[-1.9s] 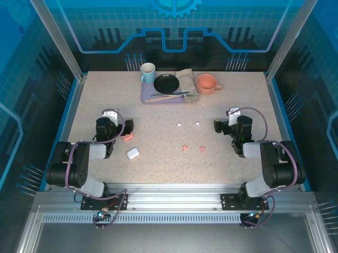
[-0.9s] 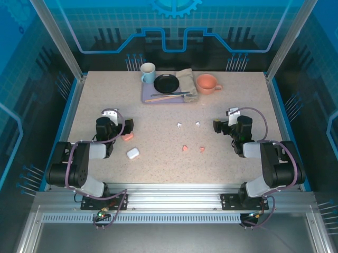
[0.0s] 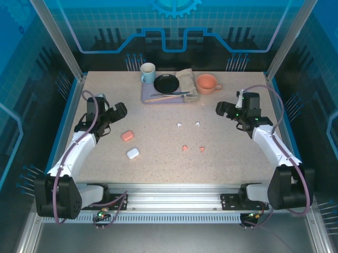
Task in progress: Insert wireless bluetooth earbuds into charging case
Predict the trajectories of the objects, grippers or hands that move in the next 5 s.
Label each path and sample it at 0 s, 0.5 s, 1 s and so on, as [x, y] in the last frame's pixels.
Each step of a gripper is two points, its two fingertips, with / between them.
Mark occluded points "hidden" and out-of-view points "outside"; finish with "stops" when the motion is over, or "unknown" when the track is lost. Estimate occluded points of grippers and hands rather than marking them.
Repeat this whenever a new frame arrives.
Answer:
white earbud charging case: [133, 153] [133, 153] [133, 153] [135, 153] [138, 152] [142, 150] [153, 144] [161, 140] [163, 142] stops
robot's left gripper: [104, 114]/[121, 107] [104, 135]/[119, 122] [95, 132]/[107, 118] [90, 132]/[102, 117] [91, 131]/[102, 116] [92, 130]/[104, 115] [103, 128]/[115, 114] [112, 132]/[125, 119] [113, 131]/[125, 118] stops
robot's right gripper: [220, 105]/[237, 111] [168, 132]/[185, 129] [124, 155]/[141, 146] [125, 159]/[140, 149] [126, 157]/[140, 148] [132, 153]/[142, 148] [153, 142]/[164, 140] [154, 138]/[166, 138] [158, 140]/[172, 140] stops

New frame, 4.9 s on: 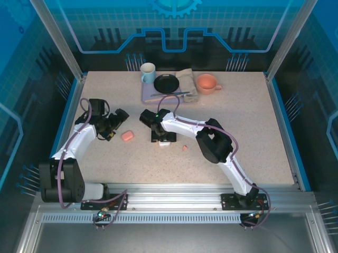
white earbud charging case: [164, 142] [164, 142] hidden hidden hidden hidden [137, 147] hidden [148, 141] [148, 143] [150, 139]
robot's left gripper: [114, 130]/[127, 117] [115, 129]/[127, 117] [116, 129]/[128, 117] [129, 144]/[140, 134] [148, 142]/[160, 137] [111, 124]/[123, 112] [108, 125]/[121, 112] [111, 124]/[123, 112] [114, 123]/[125, 111] stops
robot's right gripper: [159, 138]/[172, 139] [159, 139]/[171, 139] [160, 138]/[171, 139] [164, 120]/[173, 124] [161, 119]/[170, 123] [152, 138]/[166, 140] [132, 147]/[149, 146] [148, 148]/[164, 146] [146, 131]/[163, 131] [141, 141]/[157, 136] [148, 147]/[163, 140]

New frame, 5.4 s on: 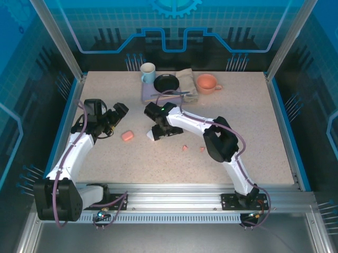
white earbud charging case: [152, 135] [152, 135] [152, 135] [166, 149] [166, 149] [165, 148] [158, 148] [158, 148] hidden hidden [157, 146]
robot's left gripper: [114, 122]/[126, 110] [115, 122]/[126, 109] [114, 123]/[126, 110] [114, 122]/[125, 109] [114, 122]/[125, 108] [113, 118]/[124, 105] [113, 118]/[124, 105] [110, 110]/[121, 96] stops
robot's right gripper: [160, 135]/[176, 132] [143, 123]/[159, 127] [146, 124]/[162, 128] [153, 135]/[168, 139] [155, 136]/[173, 139] [153, 144]/[171, 148] [143, 139]/[161, 142] [134, 153]/[153, 153] [137, 154]/[156, 154] [146, 149]/[164, 149] [148, 137]/[166, 141]

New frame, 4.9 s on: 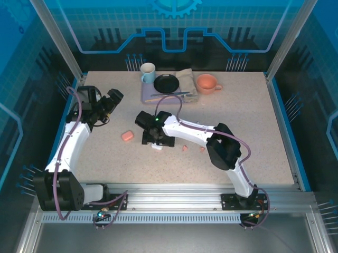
white earbud charging case: [157, 146] [157, 146] [157, 146] [157, 146] [158, 145] [159, 144] [160, 139] [162, 131] [165, 123] stops
robot's left gripper: [109, 109]/[120, 96] [107, 109]/[119, 96] [107, 109]/[118, 96] [106, 109]/[117, 96] [107, 109]/[118, 96] [107, 110]/[118, 96] [119, 129]/[129, 116] [147, 138]/[157, 133] [158, 129]/[165, 126] [161, 122]/[166, 120] [162, 122]/[167, 120]
robot's right gripper: [149, 140]/[168, 143] [151, 140]/[168, 145] [151, 142]/[166, 147] [151, 142]/[164, 146] [151, 142]/[164, 146] [153, 142]/[163, 146] [161, 127]/[170, 132] [165, 118]/[174, 124] [161, 117]/[170, 124] stops

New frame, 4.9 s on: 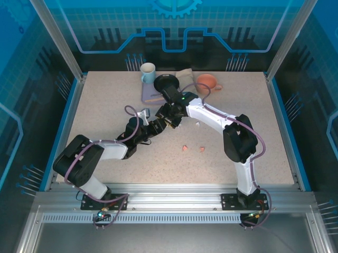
white earbud charging case: [164, 122] [165, 122] [165, 121] [164, 119] [166, 120] [166, 119] [166, 117] [166, 117] [166, 117] [166, 116] [168, 114]
robot's left gripper: [162, 122]/[167, 120] [164, 120]/[167, 119] [164, 119]/[167, 119] [163, 120]/[165, 120] [164, 120]/[166, 120] [164, 119]/[166, 119] [164, 118]/[166, 118] [164, 117]/[166, 117] [165, 117]/[167, 117] [166, 116]/[167, 116] [167, 115]/[169, 115]
robot's right gripper: [160, 117]/[168, 123] [160, 114]/[169, 122] [178, 100]/[191, 110] [175, 111]/[184, 111] [169, 117]/[177, 117] [174, 116]/[182, 117] [176, 115]/[183, 116] [168, 115]/[175, 116] [172, 116]/[179, 118] [179, 114]/[185, 116] [176, 114]/[179, 116]

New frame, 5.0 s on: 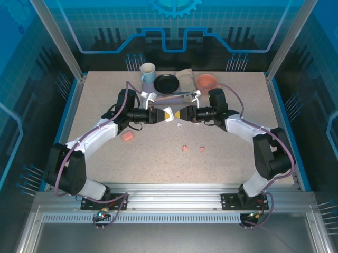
white earbud charging case: [168, 114] [168, 114] [168, 114] [169, 114] [170, 113] [170, 114] [169, 116] [169, 117] [170, 118] [169, 120] [169, 121]
robot's left gripper: [167, 115]/[169, 115] [167, 115]/[169, 115] [167, 114]/[169, 114] [166, 113]/[172, 114] [165, 107]/[172, 109] [165, 115]/[170, 115] [168, 118]/[171, 118] [169, 118]/[172, 118] [168, 121]/[170, 120] stops
robot's right gripper: [176, 114]/[179, 116] [172, 116]/[175, 117] [172, 116]/[172, 116] [172, 115]/[172, 115] [174, 113]/[174, 113] [175, 117]/[175, 117] [173, 117]/[173, 117] [174, 117]/[174, 117] [174, 118]/[174, 118] stops

